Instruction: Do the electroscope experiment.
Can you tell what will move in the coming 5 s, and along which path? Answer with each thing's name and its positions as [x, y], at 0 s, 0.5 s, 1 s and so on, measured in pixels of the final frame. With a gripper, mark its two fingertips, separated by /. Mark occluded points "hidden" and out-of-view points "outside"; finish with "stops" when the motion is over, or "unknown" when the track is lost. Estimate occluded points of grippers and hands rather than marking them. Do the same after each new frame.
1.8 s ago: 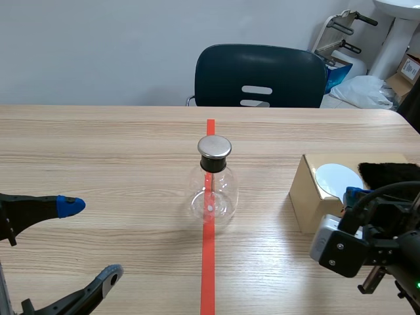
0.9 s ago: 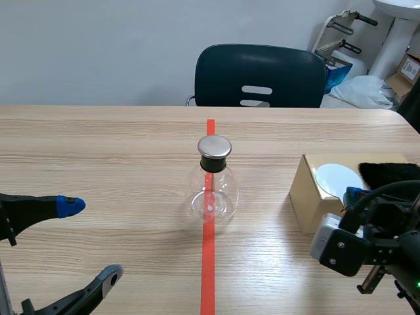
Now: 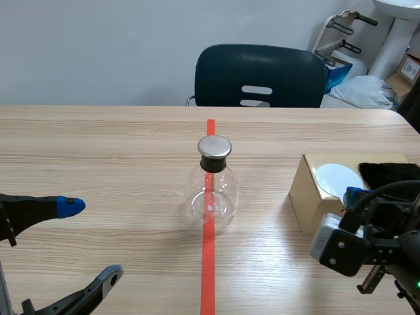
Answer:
robot's right gripper: [350, 193]/[350, 192] [363, 169]/[363, 169] outside outside outside [411, 189]/[411, 188] [391, 242]/[391, 242] [371, 262]/[388, 230] [359, 269]/[386, 216] [339, 232]/[367, 181] [343, 232]/[368, 183]

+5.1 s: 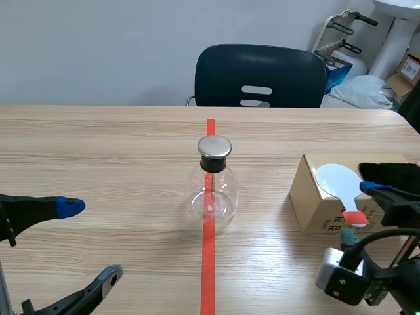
white round paddle with red-taped handle: [341, 188] [341, 187] [360, 181] [407, 129] hidden hidden [404, 12] [293, 73] [263, 122] [244, 128] [225, 133]
robot's left gripper: [80, 209]/[115, 264] [80, 209]/[115, 264] [80, 209]/[115, 264] [80, 209]/[115, 264] [80, 201]/[113, 245] [104, 208]/[104, 208] [158, 199]/[158, 199] [168, 198]/[168, 198] stops
robot's right gripper: [345, 228]/[365, 188] [353, 212]/[356, 207] [357, 209]/[357, 208] outside outside outside outside [307, 93]/[307, 92] [275, 138]/[276, 137] [263, 143]/[263, 143] [243, 152]/[243, 151]

